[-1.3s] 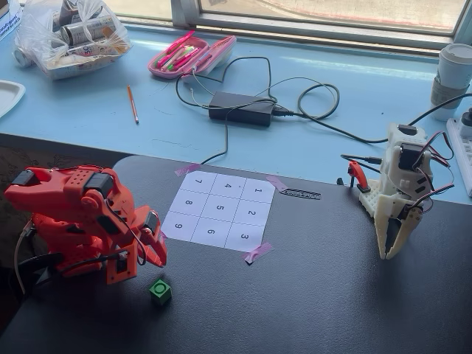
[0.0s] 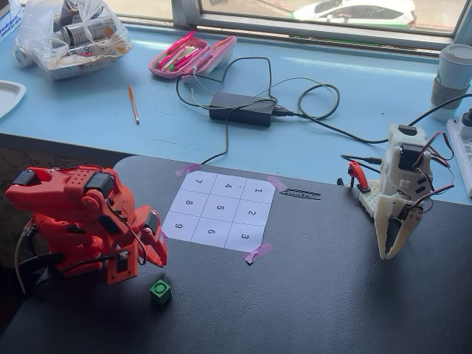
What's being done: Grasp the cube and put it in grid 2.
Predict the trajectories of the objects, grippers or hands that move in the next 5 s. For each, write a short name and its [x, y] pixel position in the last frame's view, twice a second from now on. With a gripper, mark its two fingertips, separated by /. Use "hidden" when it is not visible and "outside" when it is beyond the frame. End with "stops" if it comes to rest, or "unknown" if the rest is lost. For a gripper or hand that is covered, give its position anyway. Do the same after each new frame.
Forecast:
green cube: [161, 292] [161, 292] [161, 292] [161, 292] [161, 292] [161, 292] [161, 292] [157, 291] [188, 260] [232, 215] hidden
left gripper: [161, 267]/[165, 265] [162, 267]/[166, 264] [162, 266]/[172, 263] [162, 254]/[187, 252] [146, 274]/[178, 285] [144, 282]/[178, 296] [144, 286]/[176, 303] [146, 289]/[164, 300] [180, 260]/[197, 268] [223, 216]/[241, 222] [231, 193]/[249, 196]

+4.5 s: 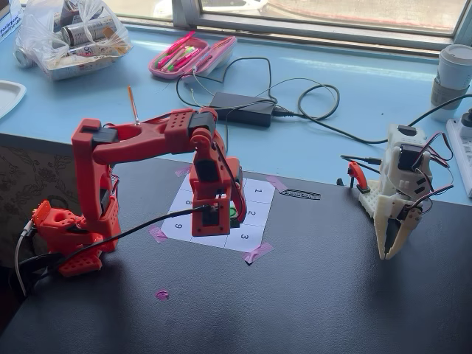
green cube: [232, 215] hidden hidden hidden hidden hidden [248, 211] stops
left gripper: [223, 216]/[241, 222] [231, 193]/[249, 196] [242, 195]/[260, 198] [241, 206]/[258, 210] [236, 208]/[258, 209] [226, 195]/[259, 190] [216, 182]/[261, 170] [190, 209]/[233, 187] [166, 247]/[196, 233] [159, 260]/[175, 257] [159, 263]/[163, 263]

